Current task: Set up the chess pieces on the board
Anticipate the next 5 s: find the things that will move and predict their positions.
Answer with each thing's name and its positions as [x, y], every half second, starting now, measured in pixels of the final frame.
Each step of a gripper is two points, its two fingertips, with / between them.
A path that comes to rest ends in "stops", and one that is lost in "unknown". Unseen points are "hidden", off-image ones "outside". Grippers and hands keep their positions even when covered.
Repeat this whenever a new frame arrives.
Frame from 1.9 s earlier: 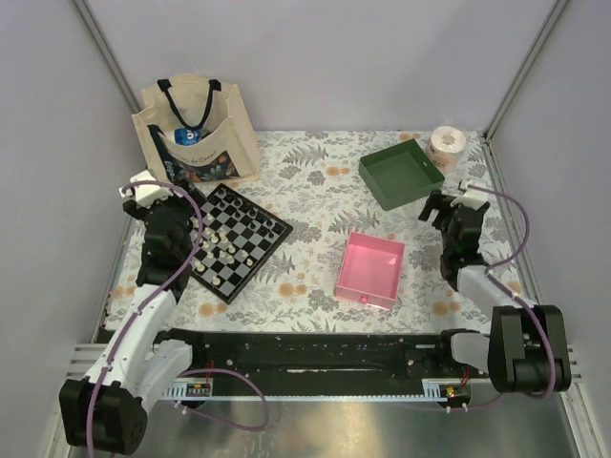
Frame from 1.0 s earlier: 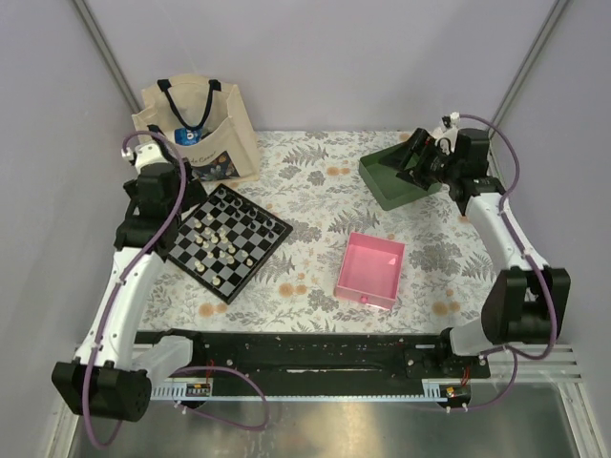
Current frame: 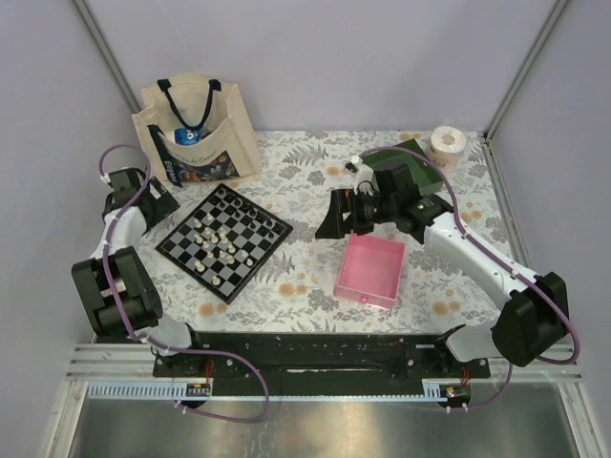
black and white chessboard: [224, 242] [224, 242] [228, 244] [235, 245] [241, 247] stops
white chess piece: [199, 239] [199, 239] [203, 241] [210, 244] [216, 247] stops
white chess piece: [214, 239] [214, 239] [218, 240] [225, 242] [231, 244] stops
white chess piece: [223, 238] [223, 238] [228, 239] [235, 241] [242, 242] stops
white chess piece: [222, 254] [222, 254] [227, 255] [235, 257] [243, 259] stops
white chess piece: [230, 259] [230, 259] [235, 259] [244, 261] [252, 262] stops
robot's left gripper: [150, 227]/[174, 208] [163, 232]/[185, 214] [171, 234]/[194, 217] [184, 239]/[209, 224] [169, 215]/[197, 200] [188, 244]/[206, 232] [200, 248]/[216, 236] [201, 246]/[214, 236] [191, 242]/[217, 223] [195, 241]/[219, 223] [200, 247]/[220, 231]
robot's right gripper: [316, 234]/[337, 231] [313, 241]/[332, 238] [312, 243]/[331, 241] [320, 239]/[344, 236] [344, 208]/[369, 215] [346, 207]/[371, 214] [346, 209]/[370, 216] [346, 209]/[371, 216] [359, 174]/[384, 181] [361, 156]/[384, 165] [366, 163]/[392, 170]

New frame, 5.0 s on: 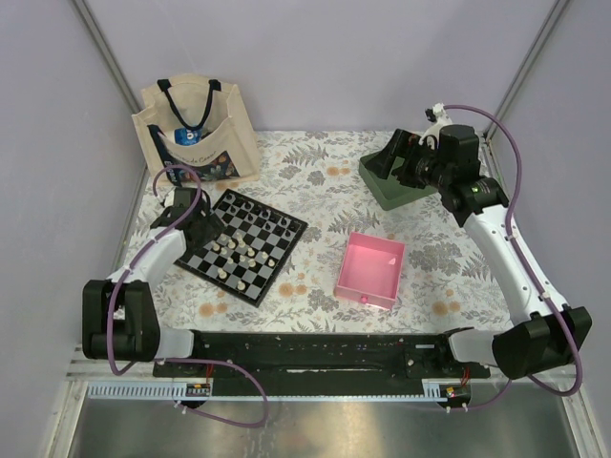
white chess piece: [216, 247] [216, 247] [216, 247] [216, 247] [216, 247] [216, 247] [210, 251] [200, 259] [194, 263] stops
robot's left gripper: [200, 247]/[220, 231] [203, 246]/[217, 235] [206, 245]/[215, 238] [208, 246]/[215, 240] [211, 244]/[216, 239] [212, 245]/[217, 242] [212, 245]/[212, 245] [193, 258]/[193, 258] stops

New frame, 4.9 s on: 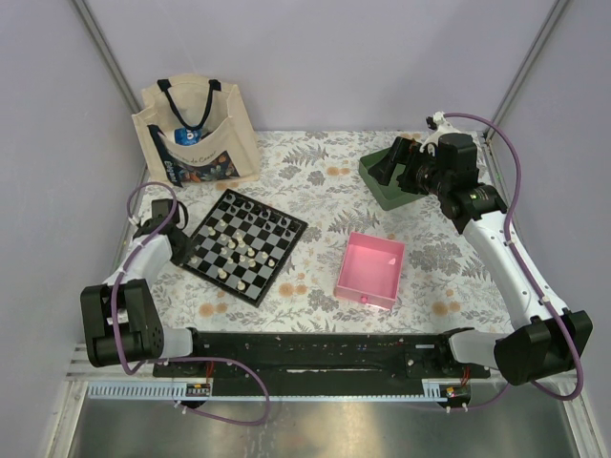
white chess piece: [231, 244] [231, 244] [231, 244] [231, 244] [231, 244] [231, 244] [231, 244] [231, 244] [231, 244] [229, 245] [217, 252]
robot's left gripper: [191, 257]/[191, 257] [186, 267]/[197, 257] [174, 256]/[196, 235] [193, 242]/[214, 229] [212, 234]/[230, 227] [220, 237]/[233, 232] [224, 238]/[235, 235] [227, 238]/[235, 236] [228, 240]/[235, 238] [230, 239]/[232, 239] [226, 233]/[228, 232]

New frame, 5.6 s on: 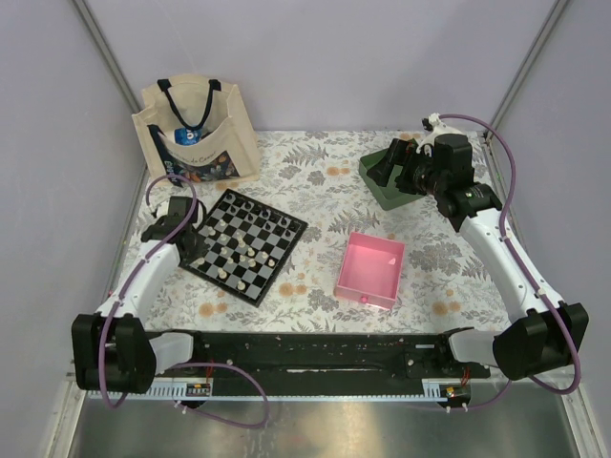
robot's left gripper: [197, 256]/[199, 255] [200, 260]/[202, 259] [200, 262]/[202, 261] [200, 262]/[203, 260] [196, 262]/[205, 256] [198, 243]/[217, 233] [225, 235]/[245, 229] [230, 237]/[245, 233] [234, 236]/[244, 234] stops

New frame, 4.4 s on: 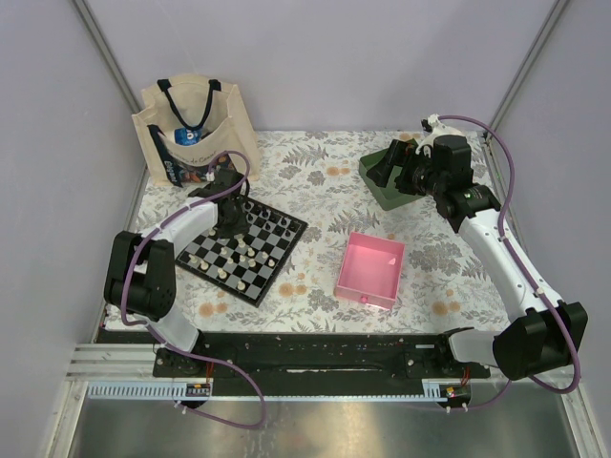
white chess piece: [242, 242] [242, 242] [242, 242] [242, 242] [242, 242] [236, 235] [217, 244] [211, 254] [212, 260] [213, 265] [214, 269]
robot's left gripper: [235, 236]/[244, 234] [236, 236]/[245, 234] [236, 237]/[245, 235] [237, 240]/[244, 238] [239, 240]/[242, 239] [236, 233]/[240, 232] [214, 237]/[217, 236] [207, 253]/[210, 252] [209, 258]/[213, 256] [210, 261]/[214, 260] [211, 267]/[214, 266]

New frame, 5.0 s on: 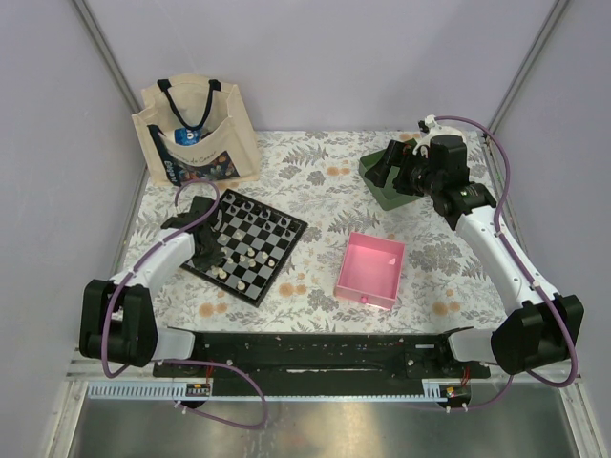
robot's left gripper: [211, 267]/[214, 266] [210, 266]/[213, 265] [208, 267]/[216, 264] [201, 257]/[219, 248] [219, 245]/[240, 240] [246, 250]/[262, 251] [249, 255]/[262, 256] [250, 259]/[258, 259] [250, 260]/[255, 260] [251, 261]/[253, 261] [249, 249]/[251, 249]

